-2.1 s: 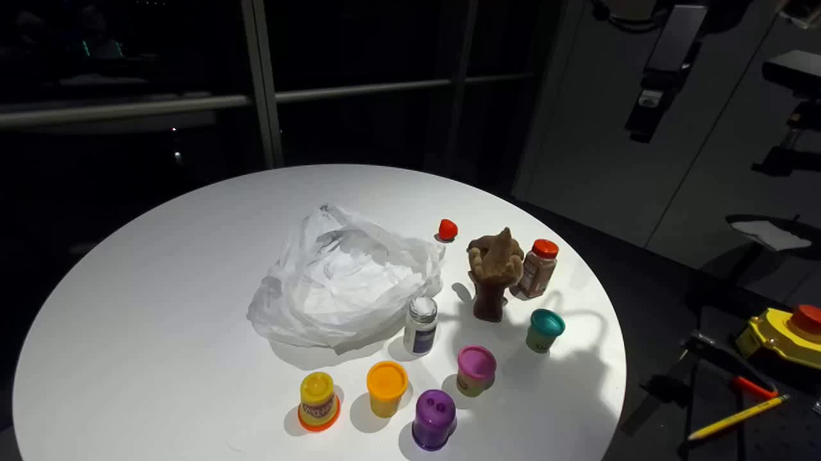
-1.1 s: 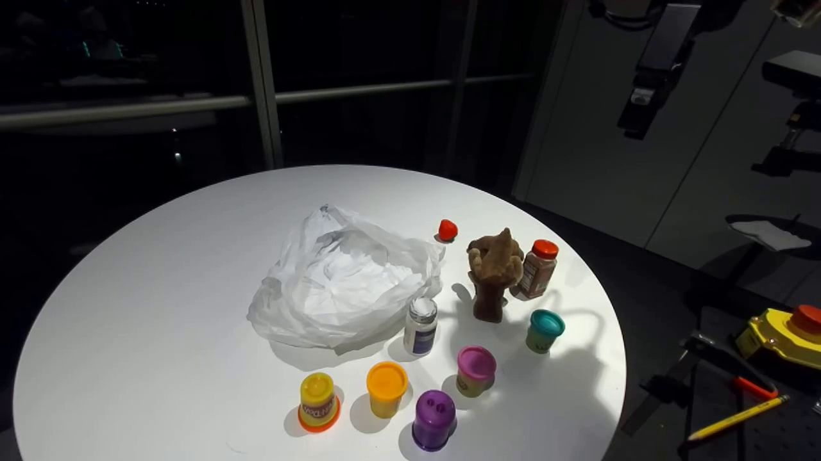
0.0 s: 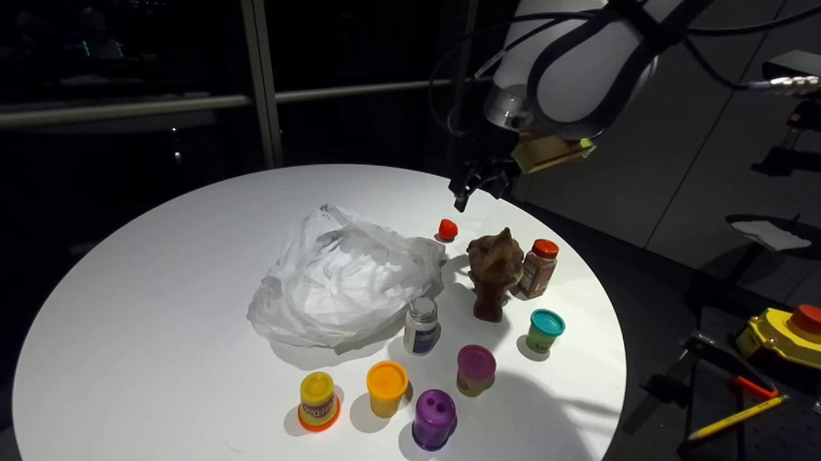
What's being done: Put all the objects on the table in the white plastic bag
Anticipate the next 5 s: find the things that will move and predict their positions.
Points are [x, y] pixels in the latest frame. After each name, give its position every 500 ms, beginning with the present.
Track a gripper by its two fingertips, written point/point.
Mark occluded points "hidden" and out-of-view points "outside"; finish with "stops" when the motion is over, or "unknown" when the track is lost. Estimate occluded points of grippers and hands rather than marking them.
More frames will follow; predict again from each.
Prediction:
red toy strawberry: [448, 230] [448, 230] [448, 230] [448, 230] [448, 230] [425, 209] [399, 184] [363, 255] [369, 295] stops
gripper: [493, 198]/[460, 210] [469, 212]/[435, 222] [465, 221]/[433, 232] [466, 225]/[434, 236] [457, 230]/[439, 236] [458, 210]/[440, 215] [412, 185]/[391, 190] [372, 252]/[350, 263] [375, 278]/[347, 296] [410, 212]/[372, 228] [506, 189]/[471, 200]

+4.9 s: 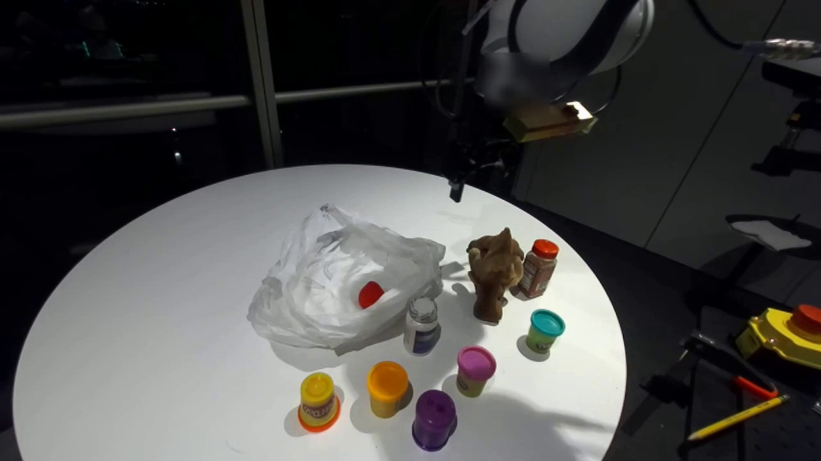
spice jar with red lid: [538, 269] [538, 269] [538, 269] [538, 269] [538, 269] [541, 269] [545, 249] [502, 197] [433, 205] [402, 242] [408, 264]
gripper: [494, 189]/[458, 200] [563, 190]/[535, 200] [577, 233]/[551, 245] [570, 247]/[540, 261] [565, 240]/[534, 253] [555, 247]/[533, 257] [559, 239]/[541, 246] [525, 161]/[506, 166] [434, 179]/[414, 185] [407, 228]/[389, 238] [416, 241]/[400, 254]

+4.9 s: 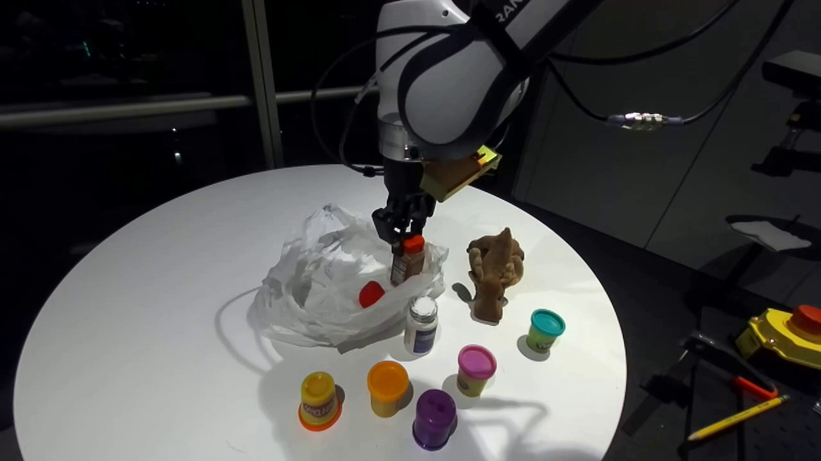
yellow Play-Doh tub with red-orange lid: [318, 402] [318, 402] [318, 402] [318, 402] [318, 402] [318, 402] [318, 402] [323, 394] [315, 351] [324, 235] [351, 227]
gripper: [415, 241]/[399, 254] [404, 215]/[372, 239] [347, 216]/[303, 247] [352, 331]/[314, 395] [340, 376]/[308, 458] [340, 368]/[317, 443] [329, 348]/[303, 416] [335, 373]/[319, 416] [323, 347]/[310, 374] [334, 225]/[318, 240] [362, 223]/[348, 235]

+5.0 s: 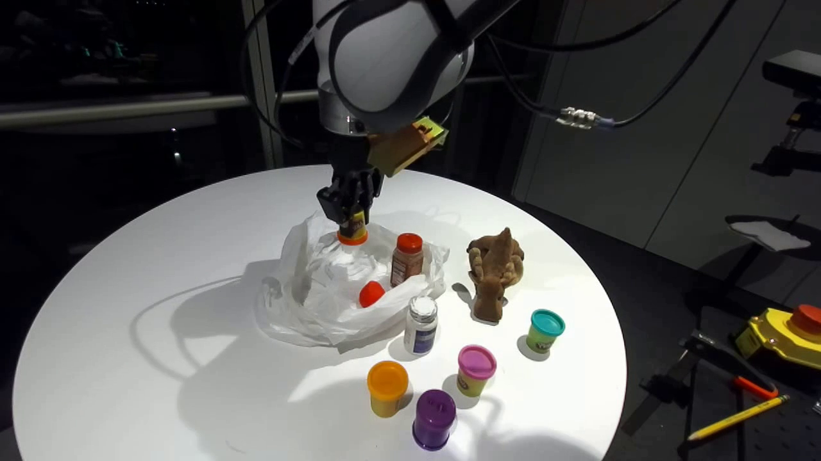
yellow Play-Doh tub with red-orange lid: [351, 227] [359, 237] [359, 244] [359, 248] [359, 248] [359, 248] [359, 248] [359, 248] [359, 248] [359, 248] hidden
gripper: [362, 223]/[348, 235] [368, 235]/[355, 246] [371, 230]/[347, 247] [349, 177]/[313, 197] [352, 215]/[310, 248] [434, 304]/[411, 358] [438, 319]/[419, 371] [427, 330]/[410, 386] [413, 364]/[398, 434] [401, 374]/[388, 446] [383, 362]/[368, 432]

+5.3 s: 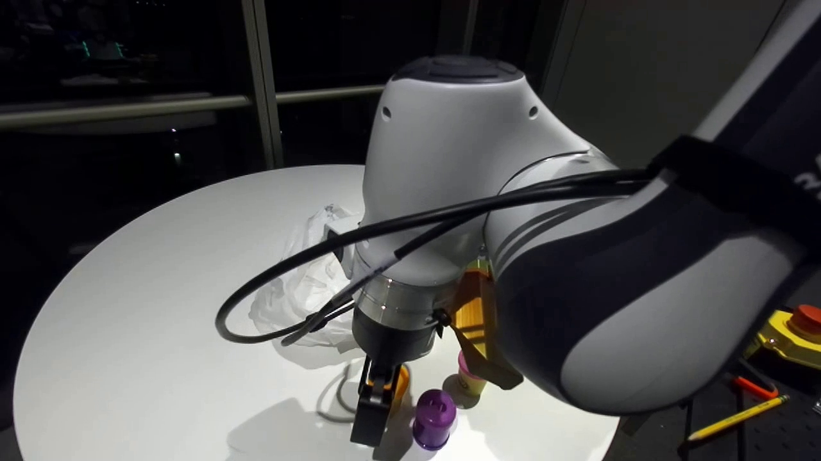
Play-Doh tub with orange lid: [386, 388] [386, 388] [386, 386] [389, 363] [379, 307] [349, 266] [342, 268] [347, 273] stops
gripper: [380, 361]/[366, 433] [388, 345]/[375, 412] [397, 358]/[385, 420] [393, 356]/[385, 390] [386, 292]/[375, 321] [349, 248]/[331, 270] [347, 260]/[331, 279] [356, 262]/[338, 283] [366, 213]/[330, 236] [403, 190]/[356, 211] [458, 273]/[409, 308]

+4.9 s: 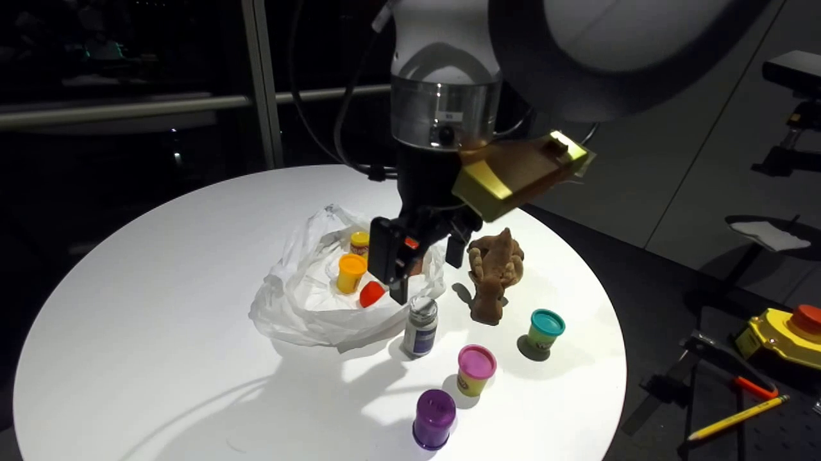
white pill bottle with blue label: [421, 325] [421, 325] [421, 325] [421, 325] [421, 325] [421, 325] [421, 325] [421, 325] [403, 295] [380, 258] [367, 236]
gripper: [452, 265]/[402, 299] [473, 282]/[425, 308] [478, 286]/[433, 304] [473, 293]/[433, 313] [474, 294]/[434, 315] [465, 296]/[425, 321] [449, 305]/[410, 330] [434, 311]/[411, 324] [428, 266]/[402, 278] [390, 200]/[363, 208] [381, 230]/[357, 239]

